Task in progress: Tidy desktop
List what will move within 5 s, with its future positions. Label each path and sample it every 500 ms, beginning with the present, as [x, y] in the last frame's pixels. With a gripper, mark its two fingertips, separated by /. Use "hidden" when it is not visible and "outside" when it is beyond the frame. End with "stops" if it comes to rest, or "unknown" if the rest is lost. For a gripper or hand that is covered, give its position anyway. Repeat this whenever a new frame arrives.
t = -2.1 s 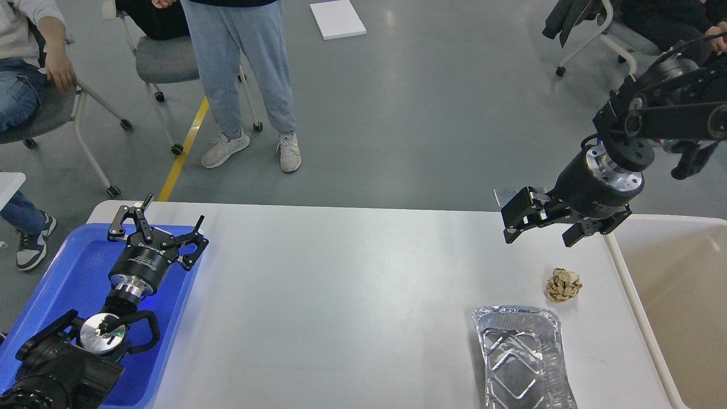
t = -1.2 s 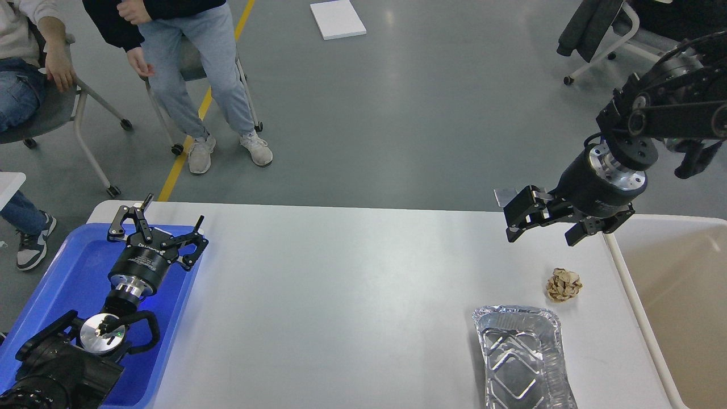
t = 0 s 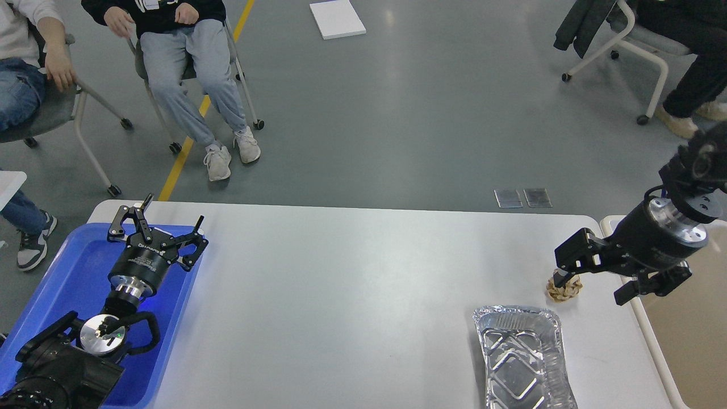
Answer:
aluminum foil tray: [525, 362] [525, 362] [525, 362] [525, 362] [525, 362] [525, 362] [525, 362] [526, 364] [534, 374] [555, 350] [576, 302]
robot's right gripper: [548, 271]/[601, 288] [567, 306]/[620, 325] [563, 309]/[614, 329] [540, 312]/[585, 332] [534, 338]/[579, 347] [523, 348]/[565, 351] [517, 346]/[557, 350] [531, 351]/[566, 354] [536, 362]/[572, 366] [550, 330]/[587, 331] [568, 274]/[611, 272]

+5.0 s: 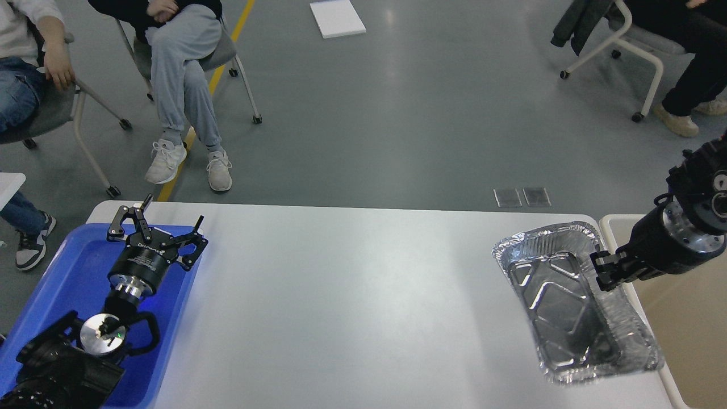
aluminum foil tray: [576, 302] [588, 259] [610, 249] [644, 242] [702, 237] [725, 247] [726, 285] [726, 309] [726, 320] stops
robot's right gripper: [568, 274]/[611, 272] [581, 229]/[629, 227] [588, 221]/[638, 220] [637, 217]/[686, 227] [706, 217]/outside outside outside outside outside outside outside

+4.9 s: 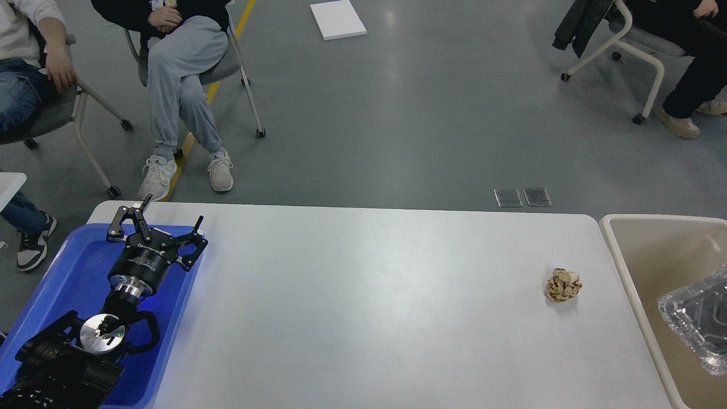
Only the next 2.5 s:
robot's right gripper: outside outside outside [700, 197]/outside [617, 202]/[662, 222] [555, 221]/[608, 224]

